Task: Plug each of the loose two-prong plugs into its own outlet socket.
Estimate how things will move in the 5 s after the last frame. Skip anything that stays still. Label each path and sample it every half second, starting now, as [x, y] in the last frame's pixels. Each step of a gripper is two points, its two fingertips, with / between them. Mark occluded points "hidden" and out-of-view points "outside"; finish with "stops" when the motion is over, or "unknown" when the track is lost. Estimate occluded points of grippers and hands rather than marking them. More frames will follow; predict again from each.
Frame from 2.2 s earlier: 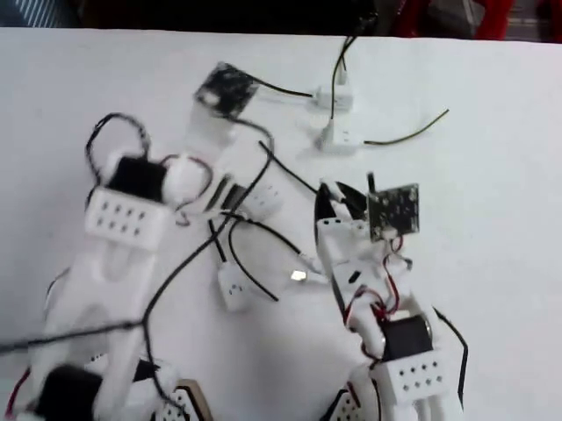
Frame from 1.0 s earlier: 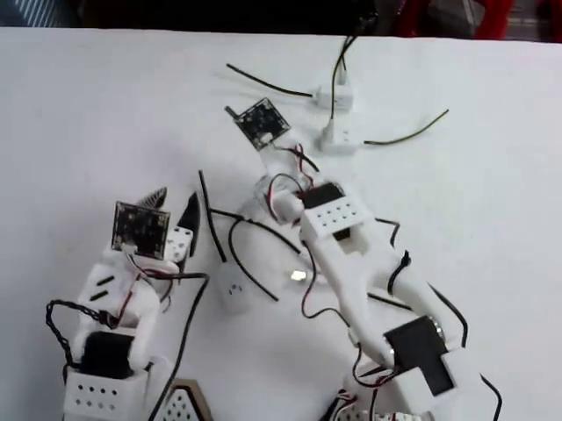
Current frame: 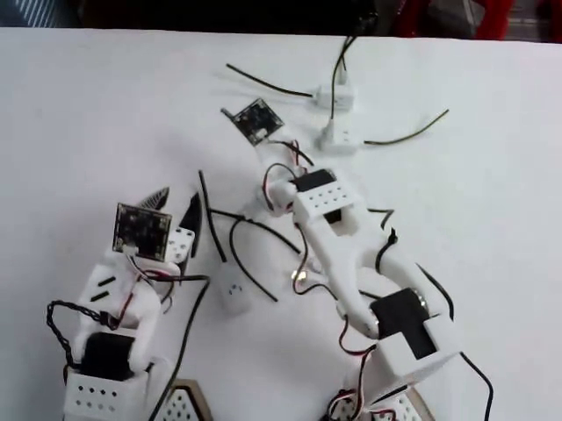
white outlet socket with black cord: [261, 204] [260, 203] [259, 203] [285, 159] [324, 120] [351, 126] [357, 139] [359, 145] stops
white plug with black cord: hidden hidden hidden [323, 129] [346, 124] hidden hidden hidden [370, 166] stops
white plug with black cord: [321, 264] [321, 264] [321, 264] [321, 264] [321, 264] [321, 264] [321, 264] [321, 264] [321, 264] [311, 258] [313, 248]
white plug with black cord: [313, 278] [313, 278] [313, 278] [313, 278] [313, 278] [313, 278] [313, 278] [313, 278] [313, 278] [311, 293] [310, 296]
white socket with inserted plug: [339, 138] [339, 138] [339, 138] [339, 138] [338, 134] [337, 125] [335, 120] stops
right gripper: [257, 202]/[278, 189] [259, 201]/[275, 189] [261, 201]/[274, 189] [294, 163]/[306, 152] [338, 133]/[351, 123] [358, 141]/[374, 134] [345, 154]/[367, 150] [321, 208]/[345, 201] [302, 248]/[327, 238] [297, 264]/[320, 252] [303, 257]/[324, 245]

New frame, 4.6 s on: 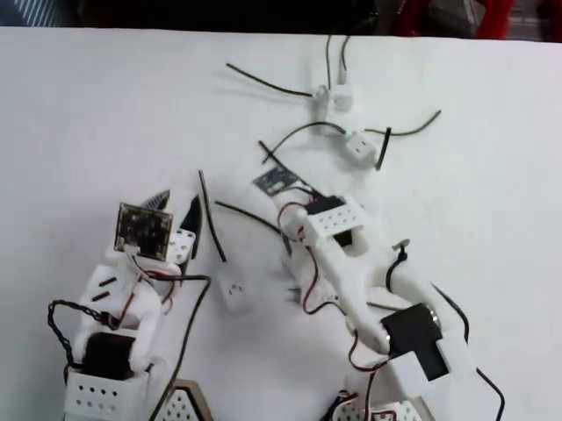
white outlet socket with black cord: [359, 146] [359, 146] [357, 146] [357, 146] [356, 146] [358, 162] [360, 170] [363, 169] [365, 168] [367, 169] [365, 174]
white plug with black cord: [370, 166] [369, 167] [365, 168] [364, 168] [363, 170] [369, 177] [374, 181] [374, 181] [375, 180] [376, 182] [375, 189]
white plug with black cord: [309, 256] [314, 246] [314, 243] [314, 243] [327, 251] [327, 251] [326, 245] [321, 230] [317, 215] [296, 215] [251, 238]
right gripper: [297, 267]/[320, 254] [305, 254]/[325, 243] [303, 248]/[324, 239] [304, 252]/[324, 240] [320, 255]/[335, 247] [320, 255]/[335, 247] [319, 250]/[334, 242] [315, 237]/[330, 229] [311, 224]/[326, 216] [290, 222]/[304, 214] [243, 237]/[256, 228]

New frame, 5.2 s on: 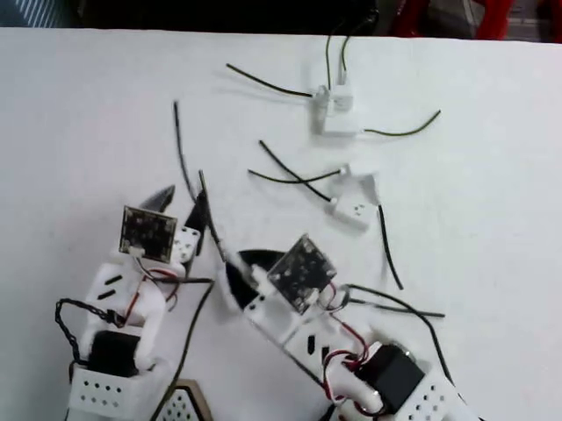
white plug with black cord: [241, 268] [240, 270] [252, 280] [252, 278] [248, 274] [247, 269] [246, 270] [247, 274] [270, 256] [306, 224] [326, 208]
left gripper: [175, 184]/[205, 189] [209, 192]/[235, 202] [224, 199]/[250, 211] [223, 199]/[249, 212] [213, 195]/[240, 205] [212, 196]/[238, 207] [212, 197]/[240, 209] [212, 195]/[246, 213] [201, 189]/[239, 205] [182, 181]/[224, 191] [180, 203]/[227, 212]
right gripper: [226, 261]/[240, 251] [225, 270]/[239, 260] [227, 273]/[241, 263] [228, 271]/[242, 260] [225, 267]/[240, 256] [229, 263]/[243, 253] [229, 264]/[243, 254] [229, 267]/[245, 257] [251, 244]/[268, 237] [287, 206]/[306, 203] [307, 188]/[326, 186]

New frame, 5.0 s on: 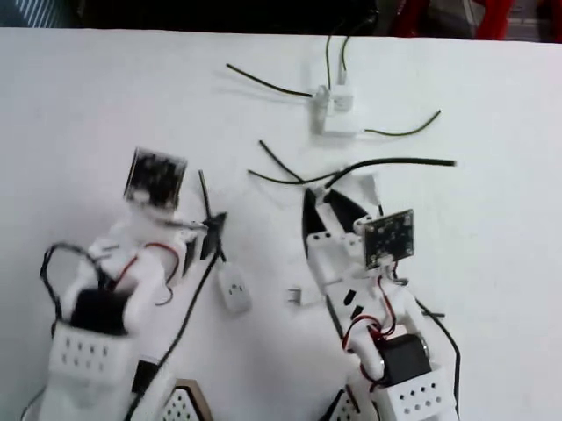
white plug with black cord: [326, 208] [338, 203] stops
white outlet socket with black cord: [234, 287] [234, 287] [234, 287] [225, 275] [230, 228] [225, 240] [225, 241] [212, 224] [210, 226] [207, 224] [205, 225]
left gripper: [180, 203]/[227, 212] [204, 250]/[247, 268] [220, 288]/[260, 304] [215, 273]/[239, 286] [221, 228]/[246, 244] [213, 234]/[235, 250] [221, 260]/[254, 279] [189, 219]/[225, 239] [168, 199]/[204, 217] [158, 204]/[192, 221] [146, 192]/[183, 210]
right gripper: [307, 188]/[326, 186] [322, 181]/[340, 182] stops

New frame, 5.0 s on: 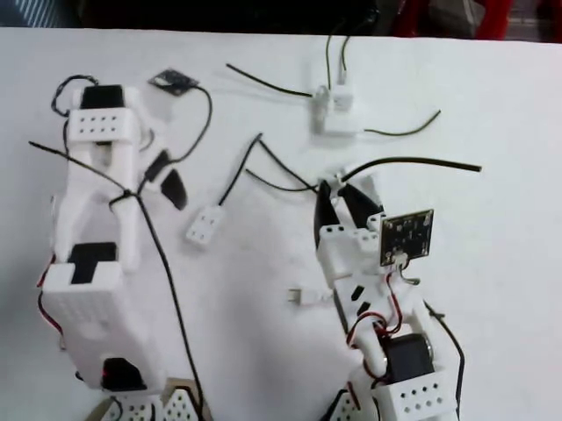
white plug with black cord: [339, 203] [339, 203] [339, 203] [339, 203] [339, 203] [280, 241] [235, 249] [215, 240] [222, 243] [230, 246] [222, 228]
white outlet socket with black cord: [205, 225] [205, 225] [221, 221] [234, 228] [227, 226] stops
left gripper: [146, 192]/[183, 210] [187, 229]/[223, 247] [205, 227]/[227, 243] [226, 219]/[250, 234] [202, 183]/[228, 198] [158, 215]/[180, 224] [112, 206]/[143, 212] [108, 203]/[141, 209] [131, 203]/[171, 206] [155, 203]/[201, 203] [120, 206]/[172, 203]
right gripper: [324, 180]/[342, 182] [324, 180]/[342, 182] [323, 180]/[341, 182] [323, 180]/[341, 182] [323, 180]/[341, 182] [259, 225]/[277, 219] [218, 244]/[234, 233] [200, 241]/[215, 230] [206, 241]/[221, 230] [212, 241]/[227, 231] [208, 233]/[224, 222]

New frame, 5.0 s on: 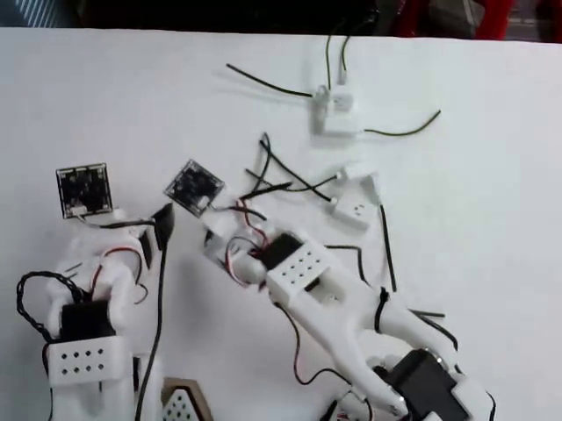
white plug with black cord: [222, 228] [224, 227] [224, 226] [223, 224] [220, 221] [217, 218] stops
left gripper: [120, 206]/[172, 203] [120, 206]/[172, 203] [120, 206]/[172, 203] [120, 206]/[172, 203] [117, 206]/[169, 202] [112, 206]/[163, 201] [106, 206]/[158, 201] stops

